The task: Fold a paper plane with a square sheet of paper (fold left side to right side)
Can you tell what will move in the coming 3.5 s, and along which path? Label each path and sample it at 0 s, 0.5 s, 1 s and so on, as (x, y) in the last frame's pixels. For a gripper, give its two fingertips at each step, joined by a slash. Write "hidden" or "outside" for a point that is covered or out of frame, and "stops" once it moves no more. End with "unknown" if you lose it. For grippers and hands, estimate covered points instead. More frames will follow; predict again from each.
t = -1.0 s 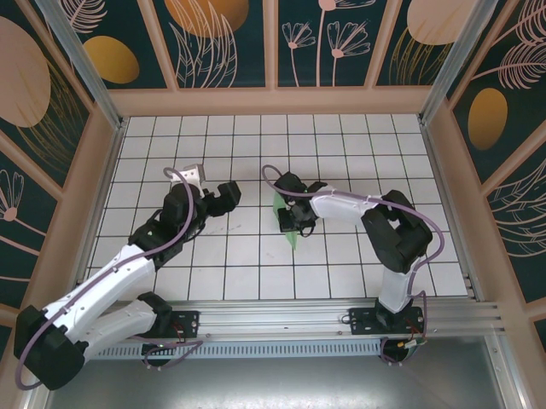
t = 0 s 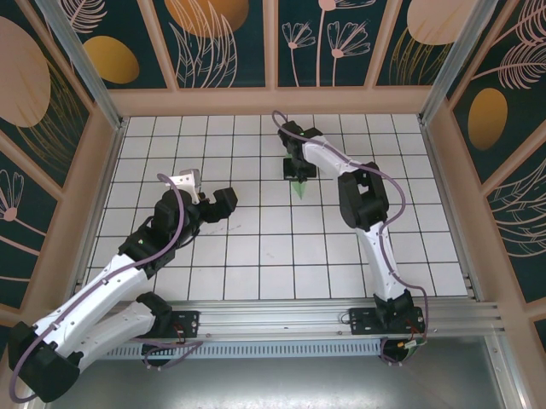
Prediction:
robot's left gripper: (205, 195)/(231, 190) (203, 196)/(230, 192) (198, 198)/(227, 192) (168, 181)/(197, 170) (137, 205)/(169, 195) (143, 200)/(175, 194) (143, 188)/(174, 183) (142, 187)/(172, 181)
robot's right gripper: (298, 180)/(298, 180) (297, 180)/(302, 180) (294, 181)/(304, 179) (316, 167)/(341, 166) (369, 190)/(399, 196) (366, 184)/(395, 187) stops

